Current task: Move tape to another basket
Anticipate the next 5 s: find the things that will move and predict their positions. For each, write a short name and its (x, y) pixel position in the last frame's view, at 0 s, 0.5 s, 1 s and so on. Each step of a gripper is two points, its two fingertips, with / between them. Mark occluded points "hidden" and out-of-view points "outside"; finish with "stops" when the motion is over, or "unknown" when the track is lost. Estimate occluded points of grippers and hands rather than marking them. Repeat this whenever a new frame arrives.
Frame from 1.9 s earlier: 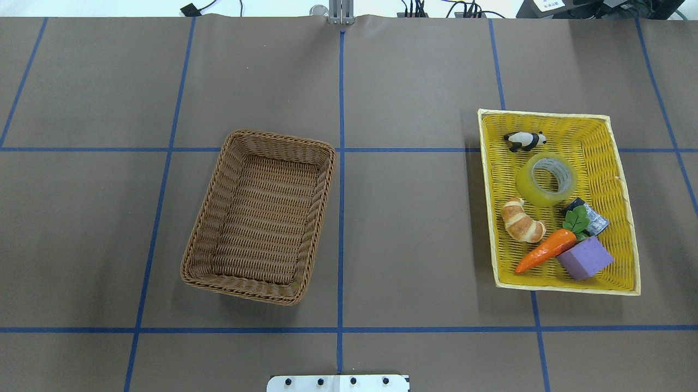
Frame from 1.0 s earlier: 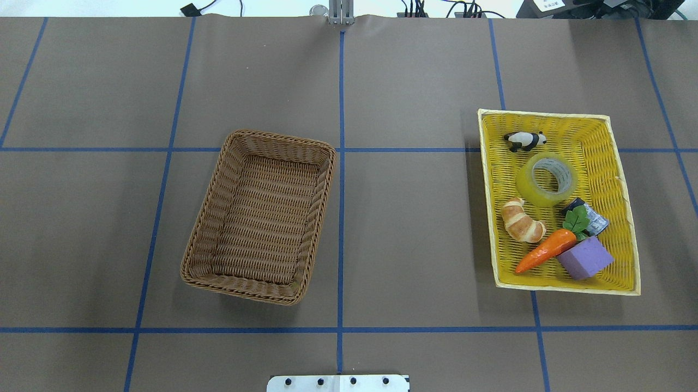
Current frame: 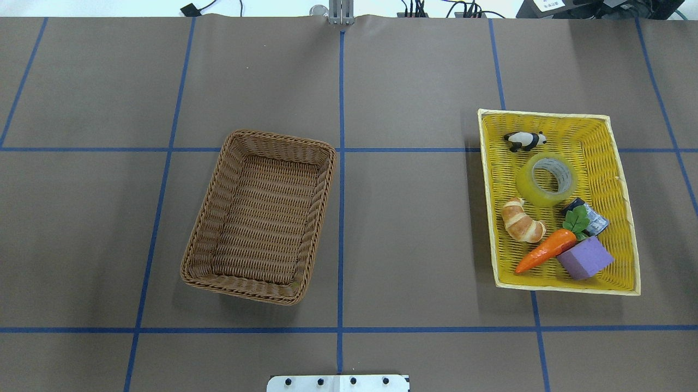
yellow tape roll: (545, 180) (545, 180) (545, 180) (545, 180) (545, 180) (545, 180) (545, 180) (546, 179) (557, 161) (559, 137) (537, 112)
robot's right gripper: outside outside (697, 118)/outside (622, 130)/(648, 116) (592, 150)/(616, 134) (566, 156)/(592, 141) (551, 170)/(578, 153) (551, 176)/(574, 162) (561, 167)/(567, 163) (575, 135)/(581, 132) (547, 105)/(554, 104)

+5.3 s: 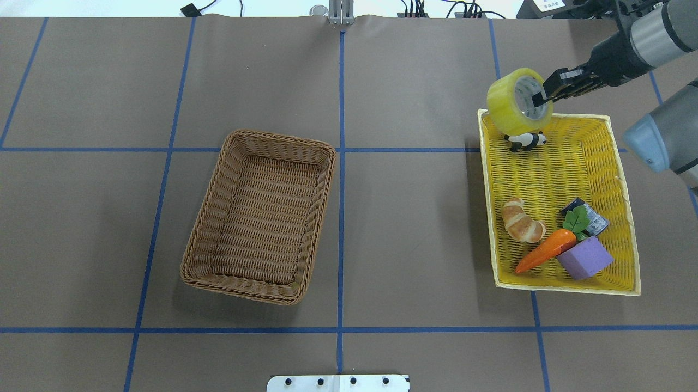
yellow tape roll: (520, 102) (468, 109) (418, 113) (381, 116) (355, 134) (340, 151) (331, 164) (323, 177) (320, 184) (317, 191) (316, 192)
robot's left gripper: outside (38, 114)/(65, 102) (105, 116)/(119, 88) (159, 120)/(164, 79) (218, 153)/(209, 115) (255, 151)/(238, 104) (282, 159)/(266, 110) (297, 168)/(281, 119) (305, 172)/(289, 124) (310, 173)/(299, 133) (310, 170)/(302, 141)
robot's right gripper: (522, 104)/(529, 104) (482, 113)/(488, 114) (431, 121)/(437, 124) (396, 125)/(402, 129) (367, 145)/(372, 150) (355, 164)/(359, 168) (341, 181)/(346, 185) (337, 189)/(341, 193) (333, 198)/(338, 202) stops

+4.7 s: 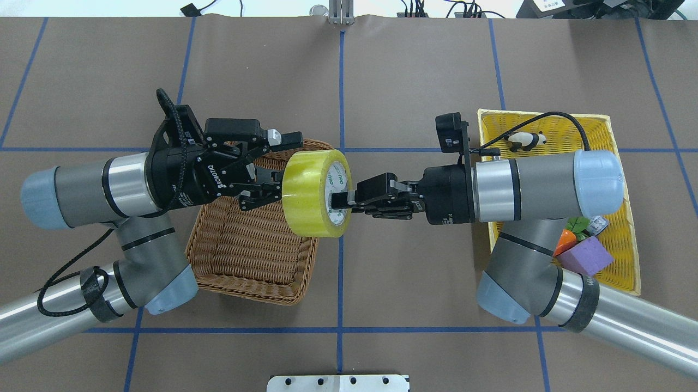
yellow tape roll: (316, 193) (315, 192) (312, 190) (309, 192) (310, 188) (308, 190) (297, 196) (281, 178) (270, 164) (255, 156) (243, 157)
robot's left gripper: (311, 171)/(302, 139) (310, 171)/(302, 141) (310, 168)/(304, 144) (310, 166)/(306, 147) (309, 162)/(306, 151) (307, 164)/(304, 153) (298, 175)/(296, 165) (281, 156)/(279, 146) (279, 148)/(283, 141) (262, 139)/(268, 135) (257, 145)/(265, 143)
robot's right gripper: (332, 202)/(337, 206) (332, 201)/(336, 205) (327, 198)/(332, 202) (323, 202)/(328, 206) (323, 202)/(336, 213) (329, 193)/(349, 217) (365, 178)/(382, 201) (441, 129)/(458, 148) (517, 82)/(535, 91) (568, 57)/(594, 56) (595, 56)/(627, 46)

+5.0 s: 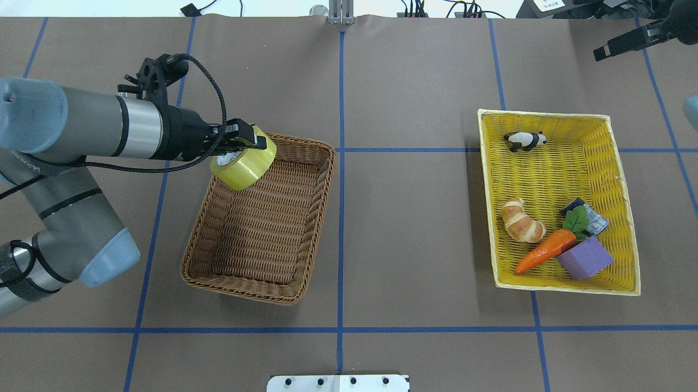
yellow tape roll: (243, 157) (256, 183) (259, 212) (263, 220) stops
robot's left gripper: (257, 146)/(265, 143) (272, 182)/(281, 181) (274, 206)/(284, 206) (234, 207)/(275, 212) (161, 171)/(213, 182) (16, 134)/(72, 147) outside outside outside outside outside
robot's right gripper: (595, 56)/(627, 46) (624, 72)/(662, 54) (639, 95)/(680, 78) (643, 104)/(684, 90) (676, 117)/outside outside outside outside outside stops

